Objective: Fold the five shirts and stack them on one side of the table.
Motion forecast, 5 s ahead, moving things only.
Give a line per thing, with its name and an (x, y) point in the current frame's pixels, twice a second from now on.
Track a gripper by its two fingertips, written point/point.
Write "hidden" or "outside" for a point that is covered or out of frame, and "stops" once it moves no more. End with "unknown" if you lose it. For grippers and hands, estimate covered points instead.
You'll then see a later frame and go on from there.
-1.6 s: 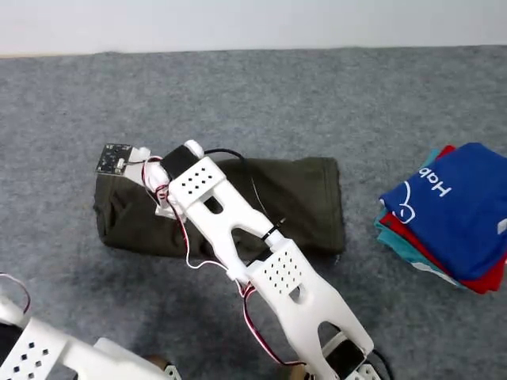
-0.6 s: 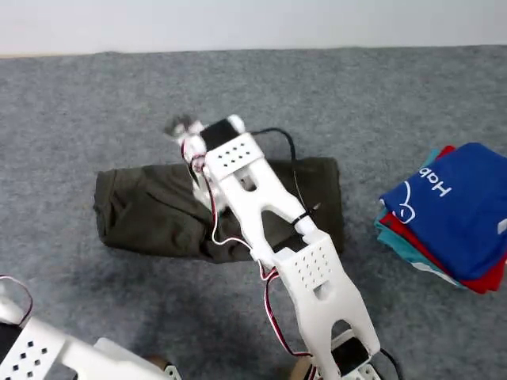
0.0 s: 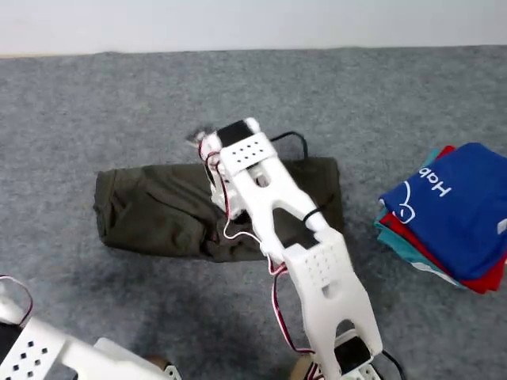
olive green shirt: (220, 208) (220, 208) (220, 208) (218, 208) (205, 209) (186, 209) (175, 208) (164, 207) (155, 207) stops
right gripper: (239, 215)/(258, 203) (278, 207)/(302, 199) (310, 201)/(335, 197) (310, 200)/(319, 198) (281, 195)/(290, 192) (222, 195)/(229, 190) (190, 199)/(196, 194) (157, 204)/(163, 197) (127, 209)/(134, 199) (112, 213)/(125, 193) (132, 206)/(142, 190)

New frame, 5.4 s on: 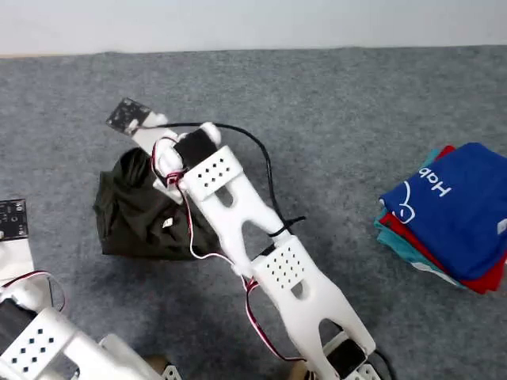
left gripper: (36, 327)/(46, 325) (36, 327)/(46, 325) (36, 327)/(46, 325) (36, 327)/(46, 325) (36, 327)/(46, 325) (36, 327)/(46, 325) (33, 323)/(44, 322) (46, 296)/(58, 295) (83, 240)/(101, 244) (109, 193)/(137, 207) (122, 189)/(148, 208)
right gripper: (176, 188)/(185, 179) (136, 230)/(142, 219) (139, 210)/(147, 198) (162, 179)/(172, 167) (149, 183)/(156, 171) (135, 186)/(141, 176) (133, 183)/(138, 174) (167, 167)/(174, 159) (227, 152)/(235, 146) (287, 164)/(297, 160) (341, 180)/(350, 177)

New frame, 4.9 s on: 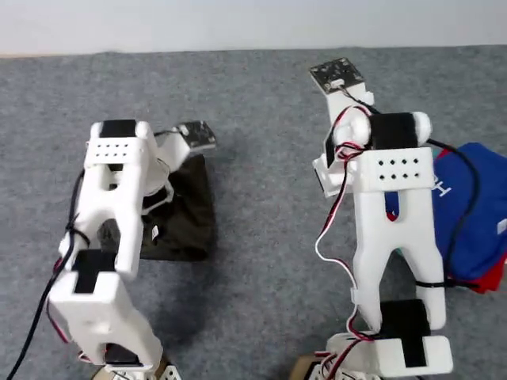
olive green shirt: (155, 207) (152, 207) (149, 207) (146, 207) (143, 207) (143, 207) (143, 207) (148, 211) (156, 213) stops
left gripper: (125, 187)/(152, 207) (109, 195)/(131, 212) (93, 204)/(110, 217) (78, 212)/(89, 222) (95, 206)/(122, 222) (41, 217)/(68, 228) outside outside outside outside outside
right gripper: (341, 180)/(350, 177) (340, 180)/(350, 177) (340, 180)/(350, 177) (340, 180)/(349, 177) (341, 180)/(351, 177) (294, 196)/(304, 191) (222, 225)/(231, 219) (197, 250)/(204, 243) (208, 236)/(216, 230) (215, 191)/(222, 186) (201, 174)/(209, 169)

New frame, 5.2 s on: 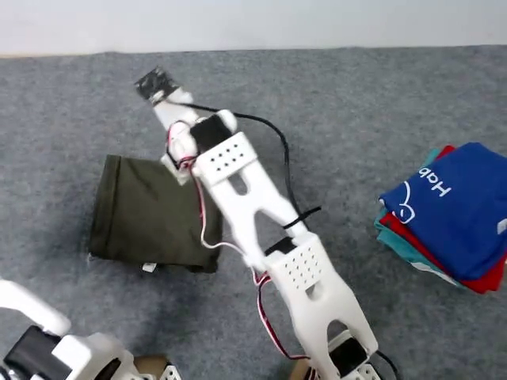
olive green shirt: (158, 213) (158, 213) (158, 213) (158, 213) (158, 213) (171, 214) (208, 208) (257, 180) (261, 175) stops
right gripper: (190, 176)/(198, 169) (191, 213)/(200, 207) (191, 237)/(204, 229) (180, 224)/(208, 213) (165, 216)/(207, 208) (187, 212)/(214, 208) (235, 196)/(246, 193) (281, 165)/(290, 160) (273, 161)/(287, 154) (256, 187)/(273, 180) (235, 230)/(249, 222)

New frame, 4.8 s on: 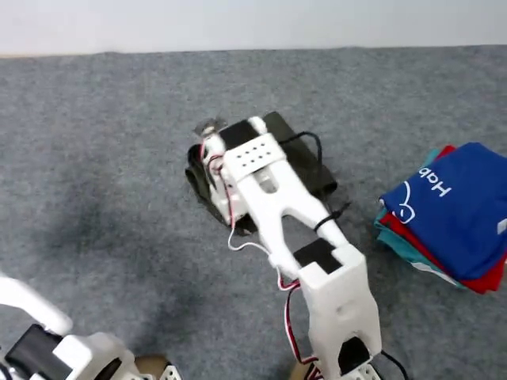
olive green shirt: (261, 175) (261, 175) (260, 176) (259, 176) (258, 177) (258, 177) (258, 177) (258, 177) (258, 174) (265, 167) (280, 157)
right gripper: (244, 226)/(258, 218) (223, 235)/(236, 226) (235, 232)/(249, 224) (242, 220)/(258, 213) (246, 202)/(266, 195) (250, 189)/(276, 191) (253, 178)/(285, 189) (255, 169)/(292, 188) (261, 167)/(286, 179) (277, 157)/(288, 161) (288, 138)/(299, 141)

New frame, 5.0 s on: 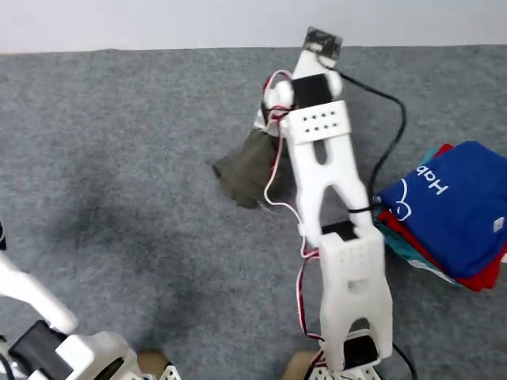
olive green shirt: (280, 157) (361, 157) (433, 171) (447, 192) (451, 200) stops
right gripper: (288, 138)/(299, 141) (366, 142)/(377, 145) (447, 161)/(458, 165) (474, 179)/(486, 184) (483, 189)/(497, 197) (473, 183)/(495, 193) (438, 178)/(463, 185) (371, 203)/(394, 207) (399, 184)/(423, 187) (374, 199)/(398, 203) (387, 184)/(410, 186)

